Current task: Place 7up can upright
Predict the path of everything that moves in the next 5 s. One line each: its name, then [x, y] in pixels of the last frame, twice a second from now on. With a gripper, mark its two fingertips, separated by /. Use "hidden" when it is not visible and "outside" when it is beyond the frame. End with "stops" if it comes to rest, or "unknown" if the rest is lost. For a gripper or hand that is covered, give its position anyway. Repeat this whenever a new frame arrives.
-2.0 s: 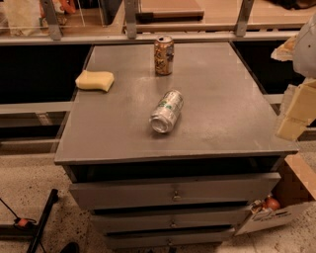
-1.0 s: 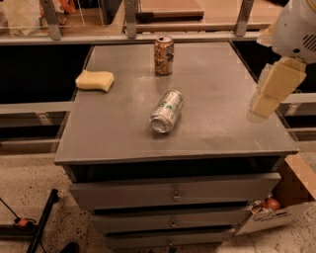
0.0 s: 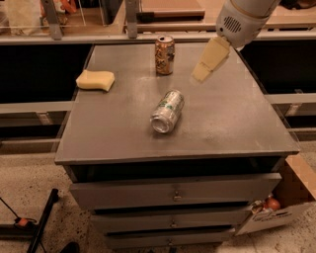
silver and green 7up can: [167, 112] [167, 112] [167, 112] [167, 112] [167, 112] [167, 112] [167, 112] [172, 114] [174, 115] [175, 115] [174, 111]
robot gripper: [195, 84]/[238, 49] [175, 83]/[234, 59] [159, 80]/[224, 68] [158, 78]/[226, 71] [158, 78]/[226, 73] [157, 87]/[226, 84] [156, 98]/[225, 98] [150, 109]/[218, 113] [152, 116]/[209, 120] [156, 120]/[200, 123] [157, 117]/[192, 120]

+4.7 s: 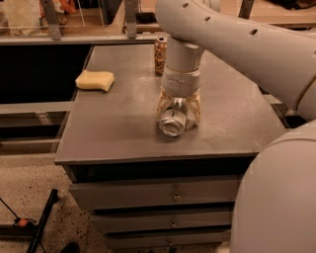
silver and green 7up can: [175, 115] [173, 109] [170, 98] [169, 94] [169, 92] [172, 89] [179, 83] [182, 78] [182, 79] [179, 76] [176, 74]
robot gripper: [158, 122]/[197, 125] [157, 115]/[189, 117] [152, 105]/[184, 104] [152, 101]/[183, 97] [153, 99]/[183, 95] [156, 96]/[183, 91] [163, 89]/[183, 81] [167, 85]/[181, 75] [166, 86]/[181, 76] [165, 85]/[177, 71] [164, 84]/[173, 67]

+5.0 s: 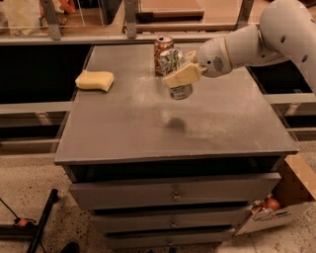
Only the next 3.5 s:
silver and green 7up can: [176, 74] [178, 80] [179, 86] [180, 91] [181, 94] [182, 97] stops
robot gripper: [164, 84]/[173, 67] [166, 90]/[175, 71] [168, 96]/[177, 74] [170, 101]/[178, 78] [171, 104]/[178, 80] [172, 110]/[180, 79] [179, 116]/[185, 73] [185, 117]/[188, 68]

